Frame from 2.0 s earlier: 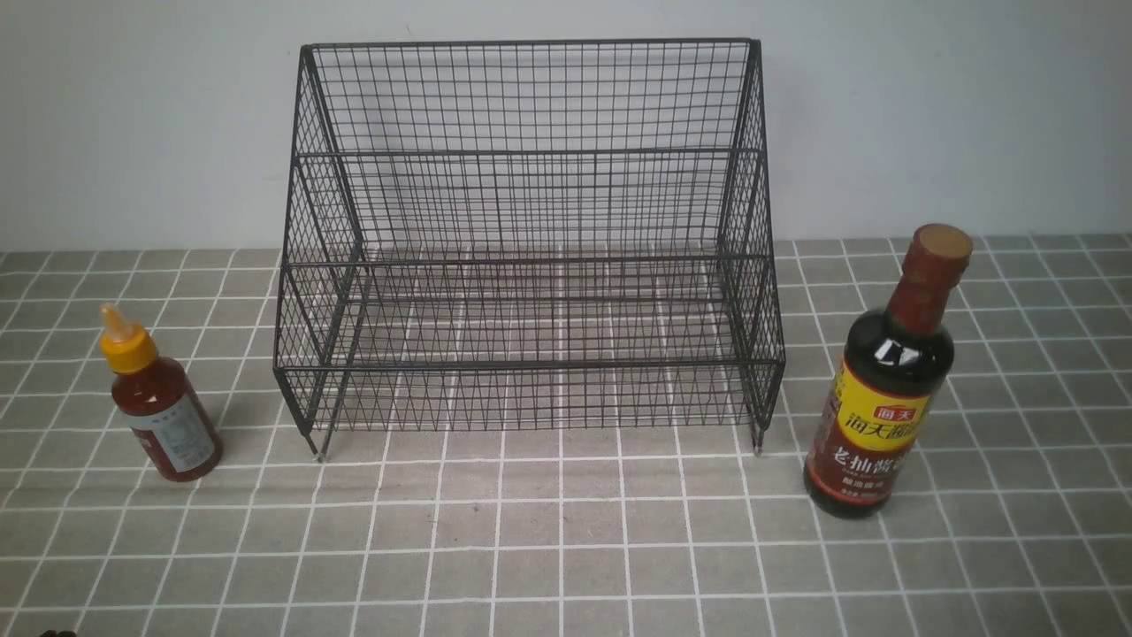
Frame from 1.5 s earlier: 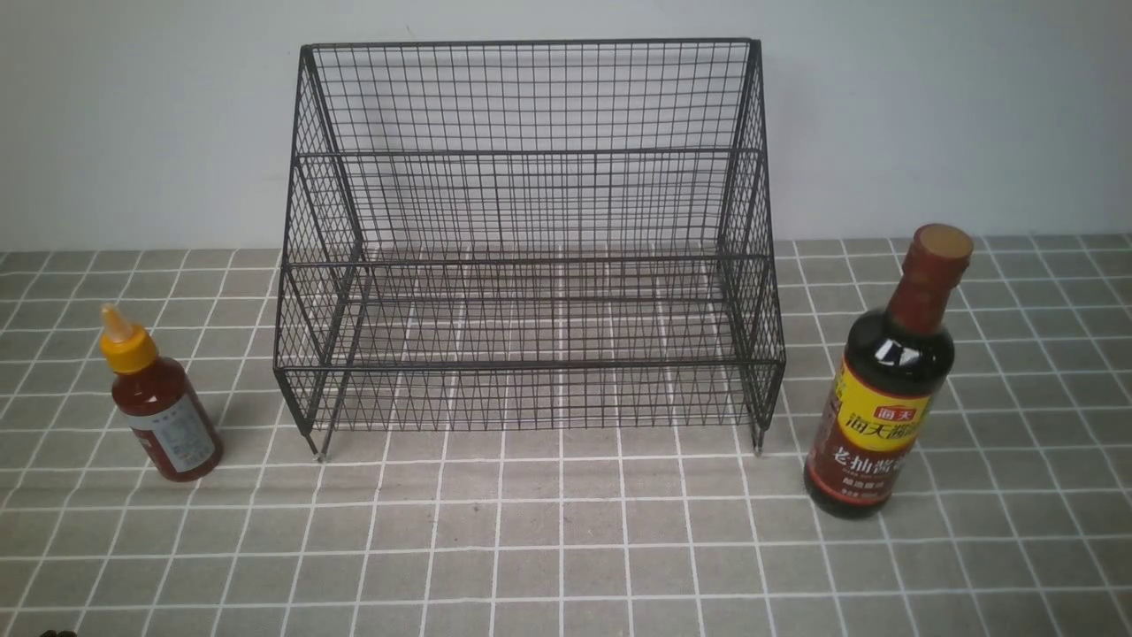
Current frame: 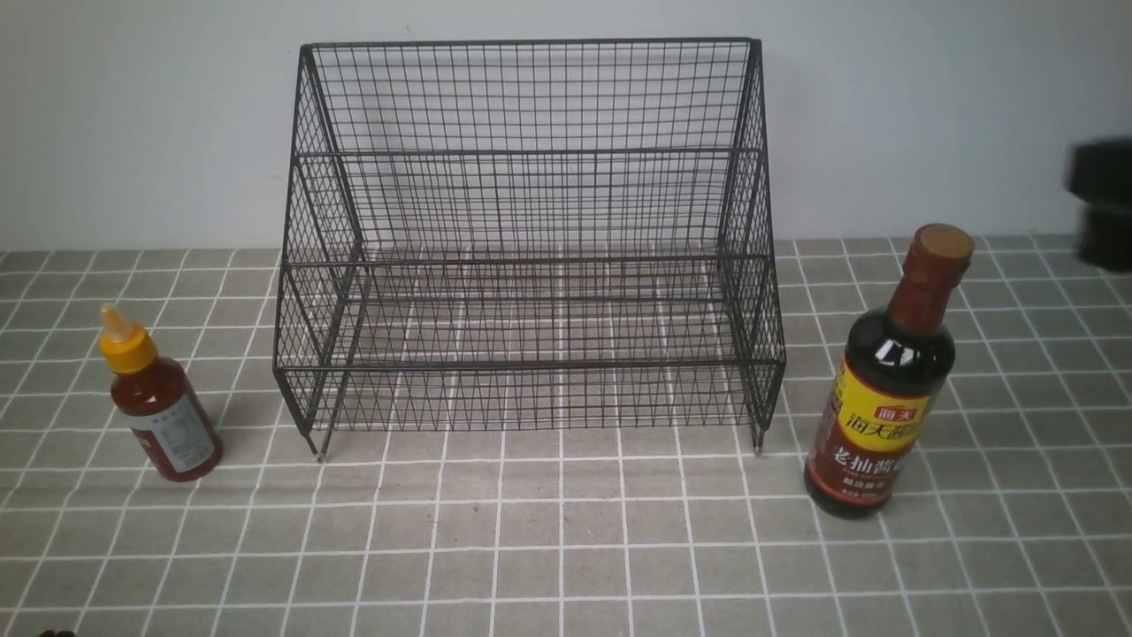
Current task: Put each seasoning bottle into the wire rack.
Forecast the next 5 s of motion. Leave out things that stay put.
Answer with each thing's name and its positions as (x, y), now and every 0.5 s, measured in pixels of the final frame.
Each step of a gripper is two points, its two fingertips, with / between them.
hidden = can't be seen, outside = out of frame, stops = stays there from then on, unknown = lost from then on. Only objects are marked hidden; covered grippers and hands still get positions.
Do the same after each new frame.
dark soy sauce bottle: (886, 382) (886, 382) (890, 386) (811, 239) (732, 92) (694, 145) (688, 205) (678, 215) stops
robot's right gripper: (1104, 164)/(1110, 163) (872, 224)/(951, 195) (879, 297)/(920, 284) outside outside (667, 19)/(700, 7) (651, 114)/(680, 99) (659, 56)/(709, 27) outside outside outside

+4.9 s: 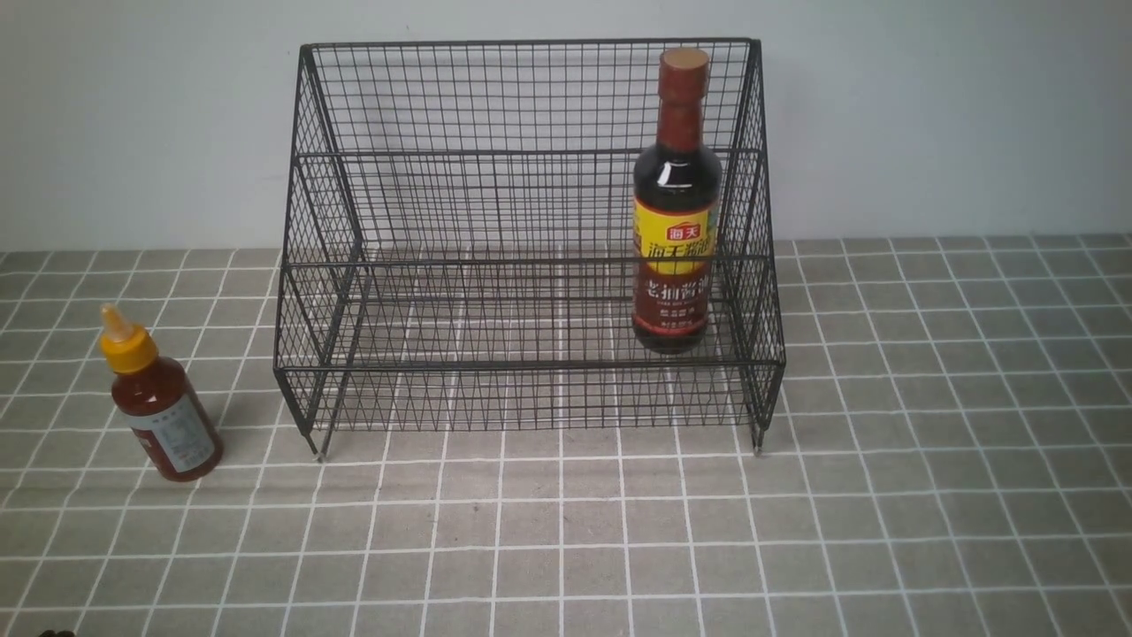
red sauce bottle with yellow cap: (161, 403) (161, 403) (161, 403) (161, 403) (161, 403) (161, 403) (161, 403) (161, 403) (161, 403) (156, 394) (147, 334)
robot's left gripper: outside outside outside outside outside outside outside outside outside/(53, 239) (63, 310)/(129, 293) (57, 233)/(99, 227)

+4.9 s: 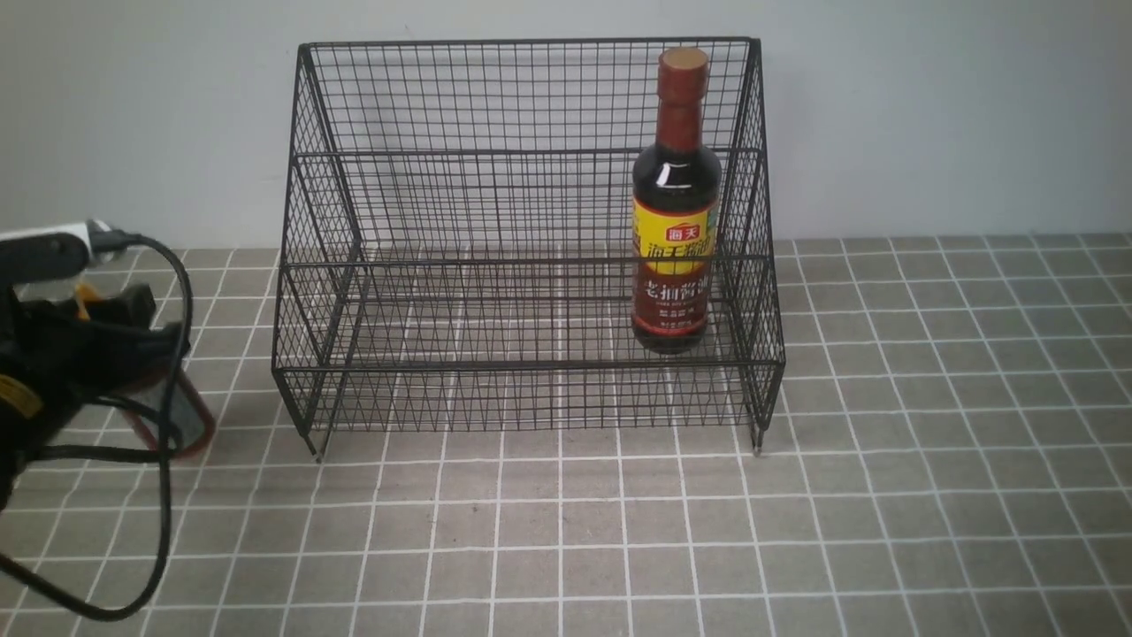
red sauce bottle with yellow cap: (149, 382) (138, 140) (331, 246) (352, 315) (345, 338) stops
robot's left gripper: (79, 279)/(119, 271) outside (311, 112)/(350, 122) (351, 196)/(385, 203) (336, 220)/(389, 224) (190, 114)/(230, 118) (219, 71)/(219, 71) outside outside outside outside

